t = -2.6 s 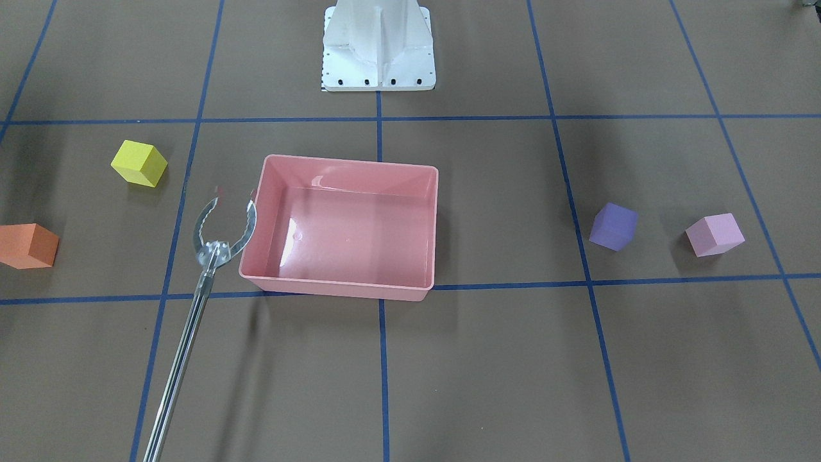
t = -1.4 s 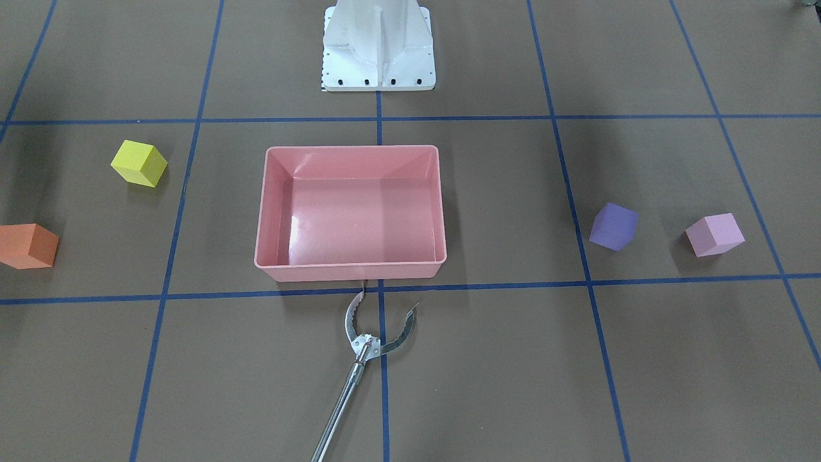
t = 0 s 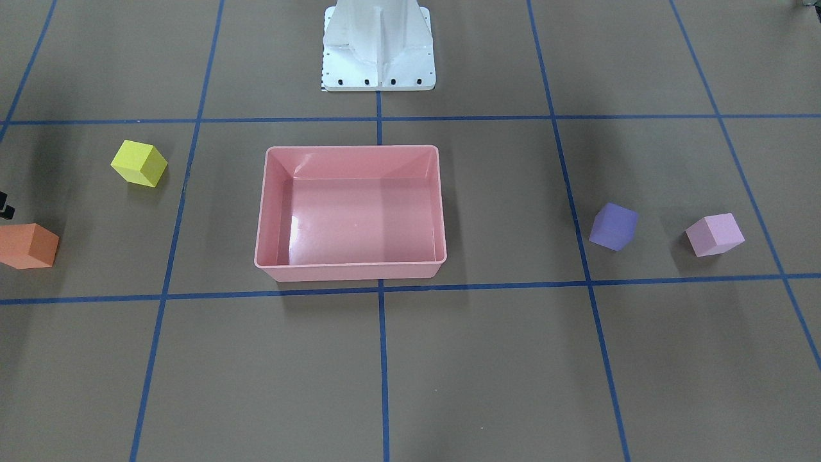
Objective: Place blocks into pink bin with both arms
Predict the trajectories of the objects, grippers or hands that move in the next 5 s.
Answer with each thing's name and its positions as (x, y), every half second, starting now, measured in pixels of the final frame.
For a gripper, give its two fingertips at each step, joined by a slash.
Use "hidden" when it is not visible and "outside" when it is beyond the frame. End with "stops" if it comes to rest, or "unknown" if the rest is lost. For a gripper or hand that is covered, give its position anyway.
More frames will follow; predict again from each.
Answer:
orange block: (27, 245) (27, 245) (27, 245) (27, 245) (53, 237) (80, 228) (174, 214) (287, 200) (307, 203) (311, 210) (313, 212)
robot's left gripper: outside outside outside outside outside outside outside outside/(801, 187) (755, 211)/(711, 207) (751, 222)/(709, 224) (738, 228)/(698, 234)
robot's right gripper: (10, 215)/outside (21, 220)/outside (34, 234)/outside (43, 239)/outside (42, 243)/(8, 245) (80, 226)/(48, 224) (238, 214)/(210, 208) (314, 198)/(285, 190) (325, 198)/(296, 190) (328, 198)/(285, 186) (322, 201)/(278, 189)

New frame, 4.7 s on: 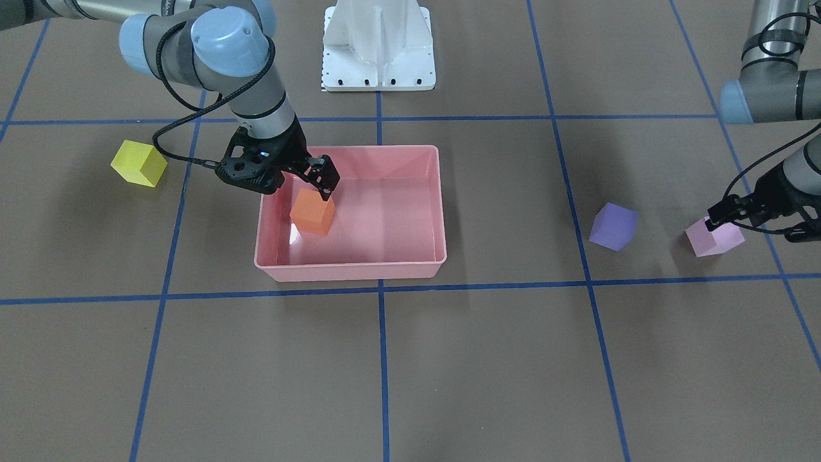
yellow block: (140, 163) (140, 163) (140, 163) (140, 163) (140, 163) (140, 163) (141, 163) (146, 165) (173, 168) (239, 170) (300, 165)
light pink block: (715, 235) (711, 236) (700, 236) (616, 220) (531, 204) (466, 191) (441, 186) (424, 187) (410, 191) (409, 198) (410, 201)
robot's left gripper: (747, 225)/(706, 230) (736, 229)/(698, 236) (715, 234)/(688, 237) (647, 220)/(617, 224) (516, 192)/(487, 196) (471, 181)/(442, 186) (458, 178)/(429, 182) (438, 181)/(410, 185) (424, 184)/(397, 188) (419, 195)/(393, 198) (441, 185)/(393, 189)
robot's right gripper: (325, 199)/(282, 187) (310, 200)/(267, 188) (202, 192)/(157, 180) (130, 186)/(86, 171) (121, 193)/(80, 177) (151, 168)/(111, 154) (154, 161)/(114, 149) (160, 163)/(131, 155) (178, 166)/(152, 158) (265, 166)/(236, 155) (328, 163)/(303, 153)

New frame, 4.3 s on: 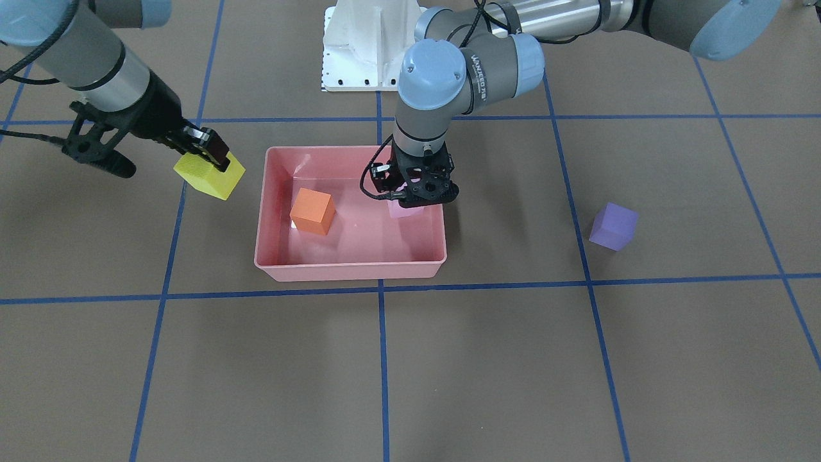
yellow block: (210, 172) (270, 167) (331, 163) (350, 161) (358, 164) (365, 174) stops
purple block: (613, 226) (613, 226) (613, 226) (613, 226) (613, 226) (613, 226) (613, 226) (613, 226) (612, 226) (563, 215) (515, 205)
robot's left gripper: (420, 192)/(394, 195) (427, 191)/(386, 196) (476, 177)/(427, 180) (585, 177)/(536, 174) (631, 199)/(583, 185) (646, 210)/(599, 194) (651, 219)/(606, 202) (645, 231)/(602, 215) (639, 236)/(597, 220) (614, 230)/(587, 220) (543, 212)/(514, 204)
robot's right gripper: (223, 168)/(195, 158) (302, 166)/(277, 156) (350, 161)/(326, 151) (368, 160)/(345, 152) (370, 159)/(346, 151) (370, 158)/(329, 144) (312, 174)/(270, 157) (250, 191)/(207, 174) (241, 193)/(198, 177) (226, 198)/(182, 184) (181, 216)/(133, 206)

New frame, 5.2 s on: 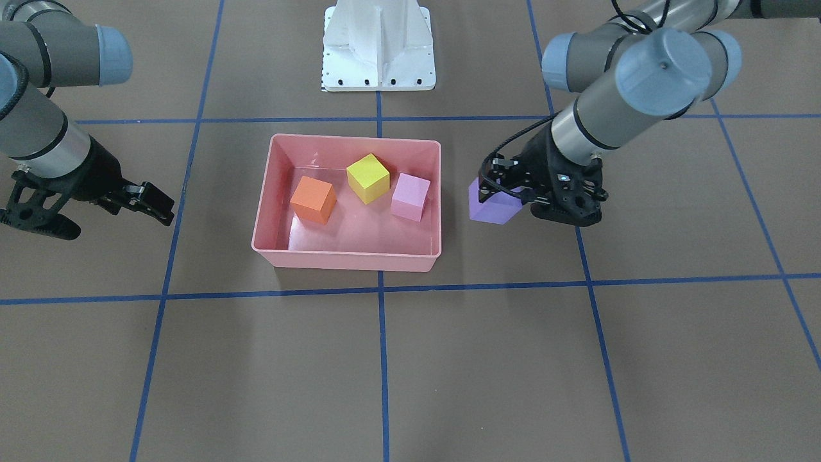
purple block: (494, 200) (447, 211) (400, 222) (372, 230) (367, 232) stops
robot's left gripper: (498, 201)/(467, 195) (405, 203)/(373, 200) (392, 221)/(362, 218) (393, 225)/(360, 222) (407, 220)/(358, 215) (544, 198)/(494, 188) (742, 197)/(687, 185) outside/(808, 187) outside outside outside
robot's right gripper: (167, 223)/(118, 213) (155, 231)/(105, 222) (154, 233)/(104, 224) (154, 233)/(104, 224) (142, 235)/(92, 226) (71, 241)/(16, 234) outside outside outside outside outside

